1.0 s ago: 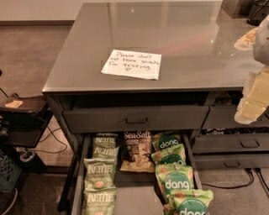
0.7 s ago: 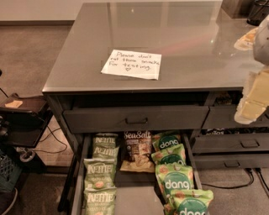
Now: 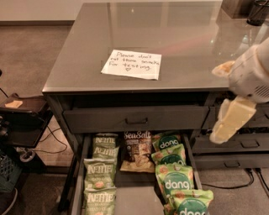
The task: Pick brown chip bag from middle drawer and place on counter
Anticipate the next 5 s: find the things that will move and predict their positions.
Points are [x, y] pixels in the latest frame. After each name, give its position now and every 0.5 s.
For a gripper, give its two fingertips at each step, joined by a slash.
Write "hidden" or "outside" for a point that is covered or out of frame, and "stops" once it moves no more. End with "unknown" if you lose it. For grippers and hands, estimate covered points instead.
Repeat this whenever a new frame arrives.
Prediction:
robot gripper: [215, 140]/[213, 72] [187, 153]/[192, 91] [166, 169]/[176, 110] [157, 180]/[169, 127] [157, 181]/[170, 129] [155, 186]/[169, 136] [154, 186]/[169, 140] [151, 180]/[170, 140] [141, 178]/[165, 144] [133, 182]/[160, 153] [136, 181]/[161, 151]

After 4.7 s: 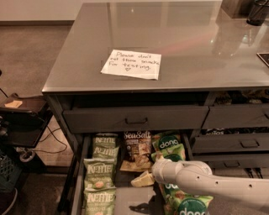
robot gripper: [132, 184]/[159, 155] [137, 179]/[161, 148] [138, 175]/[160, 141] [137, 171]/[156, 137] [132, 171]/[150, 137] [128, 169]/[147, 136] [129, 168]/[148, 135] [131, 165]/[148, 134] [134, 160]/[146, 136] [136, 157]/[144, 137] [137, 157]/[144, 139]

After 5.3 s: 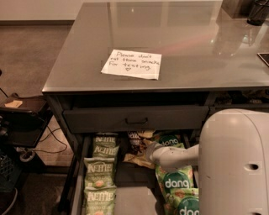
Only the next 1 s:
brown chip bag: [141, 147] [140, 151] [139, 154]
robot gripper: [138, 156]/[144, 141] [138, 158]/[143, 145] [137, 162]/[142, 149]

